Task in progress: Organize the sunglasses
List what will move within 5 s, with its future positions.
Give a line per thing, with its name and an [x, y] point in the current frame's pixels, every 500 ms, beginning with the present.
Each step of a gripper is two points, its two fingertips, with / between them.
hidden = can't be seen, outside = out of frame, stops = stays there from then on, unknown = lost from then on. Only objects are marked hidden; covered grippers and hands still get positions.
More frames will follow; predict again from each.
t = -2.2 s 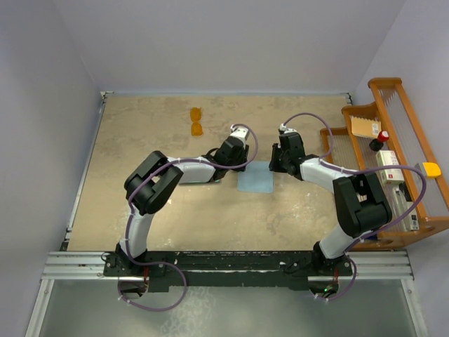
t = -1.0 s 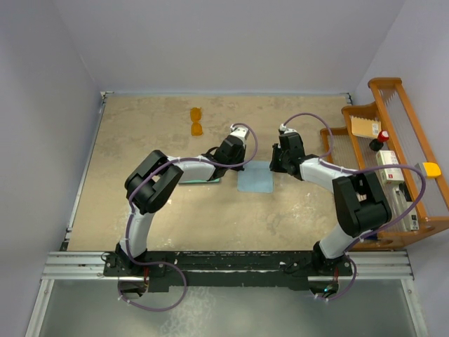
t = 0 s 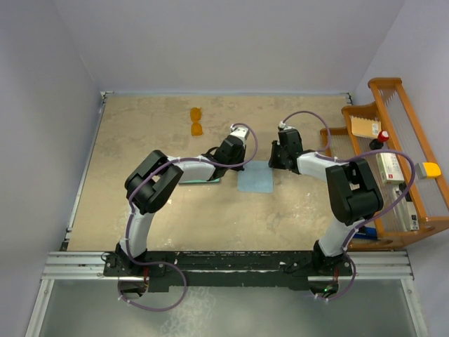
robot's left gripper: [242, 162]/[243, 163] [243, 162]/[243, 163] [243, 162]/[243, 163] [242, 163]/[243, 163] [242, 166]/[243, 167] [243, 165]/[244, 165] [244, 170]/[244, 170] [246, 173]/[247, 173] [243, 176]/[244, 177] [240, 175]/[241, 175] [239, 177]/[240, 177]
robot's right gripper: [270, 163]/[273, 164] [268, 162]/[270, 163] [269, 163]/[269, 163] [270, 160]/[270, 160] [271, 166]/[271, 166] [270, 168]/[270, 168] [271, 170]/[271, 170] [273, 174]/[273, 174] [271, 176]/[271, 176] stops

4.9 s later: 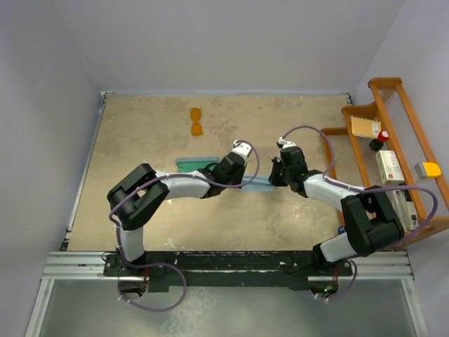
robot's left gripper: [240, 177]/[240, 177] [240, 178]/[240, 179] [241, 179]/[242, 180] [243, 180]/[244, 180] [242, 182]/[243, 182] [244, 183]/[245, 183] stops

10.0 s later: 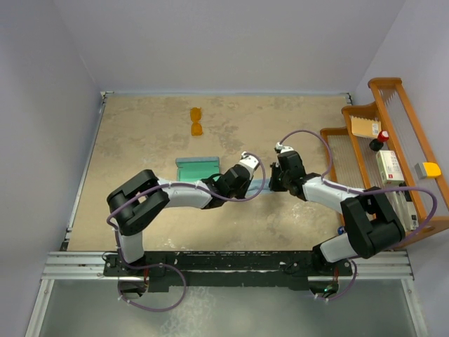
robot's right gripper: [270, 185]/[270, 185] [268, 186]/[270, 186] [269, 187]/[270, 187] [268, 188]/[269, 188] [268, 188]/[270, 188] [269, 191]/[270, 191] [270, 192]/[270, 192] [271, 195]/[271, 195] [271, 197]/[271, 197] [272, 197]/[272, 197] [270, 195]/[275, 195]

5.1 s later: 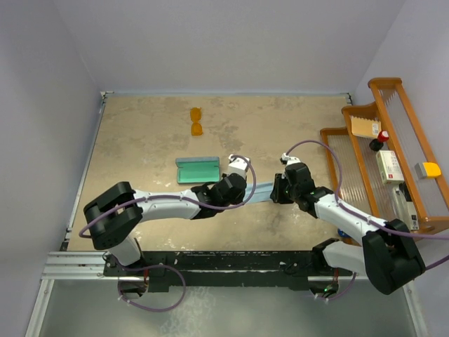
robot's left gripper: [242, 190]/[244, 190] [239, 201]/[242, 201] [240, 200]/[243, 200] [241, 200]/[242, 200] [242, 200]/[243, 200] [241, 199]/[242, 199] [242, 197]/[243, 197] [239, 197]/[241, 197] [239, 198]/[244, 198] stops

